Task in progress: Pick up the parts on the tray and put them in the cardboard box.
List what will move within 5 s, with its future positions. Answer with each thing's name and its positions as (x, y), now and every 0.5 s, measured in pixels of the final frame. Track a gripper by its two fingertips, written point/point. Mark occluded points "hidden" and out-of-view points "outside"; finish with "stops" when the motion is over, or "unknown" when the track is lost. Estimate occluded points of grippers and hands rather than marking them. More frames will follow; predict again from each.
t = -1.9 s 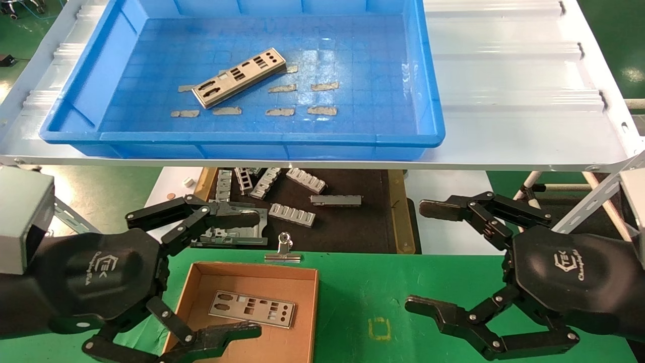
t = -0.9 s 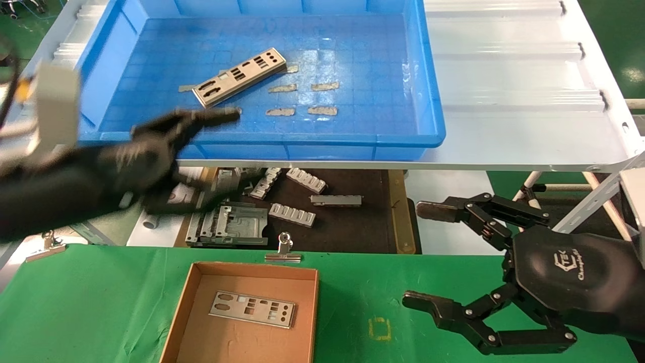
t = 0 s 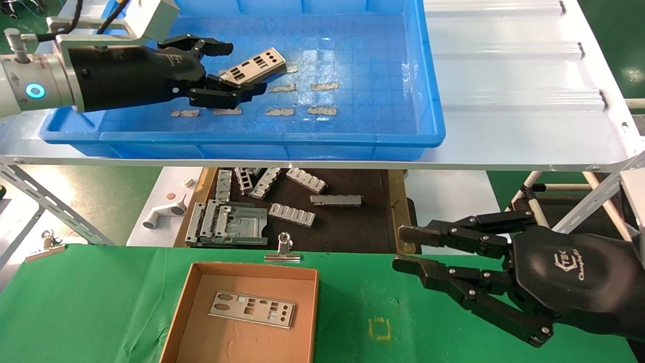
left gripper: (232, 47)/(266, 88) (233, 47)/(265, 87) (241, 54)/(265, 82) (247, 58)/(261, 73) (248, 58)/(257, 68) (245, 57)/(259, 74) (241, 57)/(261, 80) (236, 52)/(264, 87) (237, 59)/(264, 91) (242, 61)/(259, 79) (241, 50)/(256, 74)

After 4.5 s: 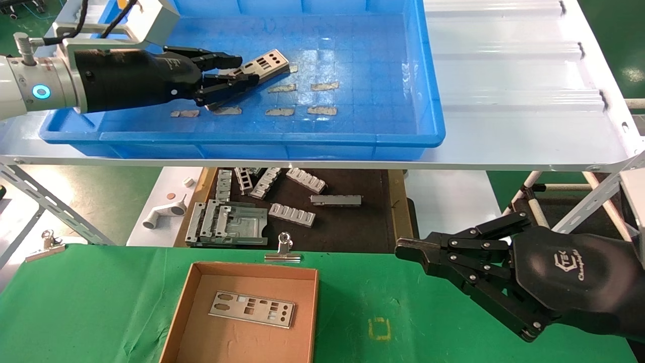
silver metal I/O plate: (245, 77) (246, 67) (247, 56) (249, 116) (253, 221) (256, 305) (255, 303) stops
left gripper: (242, 61)/(259, 79) (241, 50)/(256, 74) (241, 39)/(252, 69) (246, 100)/(252, 131) (255, 207)/(255, 236) (263, 290)/(258, 320) (265, 278)/(265, 323) (268, 266)/(272, 326) (271, 248)/(280, 321) (272, 233)/(281, 318) (262, 221)/(264, 328)
right gripper: (396, 244)/(395, 251) (396, 244)/(395, 251) (396, 244)/(395, 251) (396, 244)/(395, 251) (396, 244)/(395, 251) (396, 244)/(395, 252) (397, 242)/(394, 254) (397, 240)/(393, 256) (401, 228)/(394, 269) (412, 214)/(400, 291) (419, 209)/(405, 302)

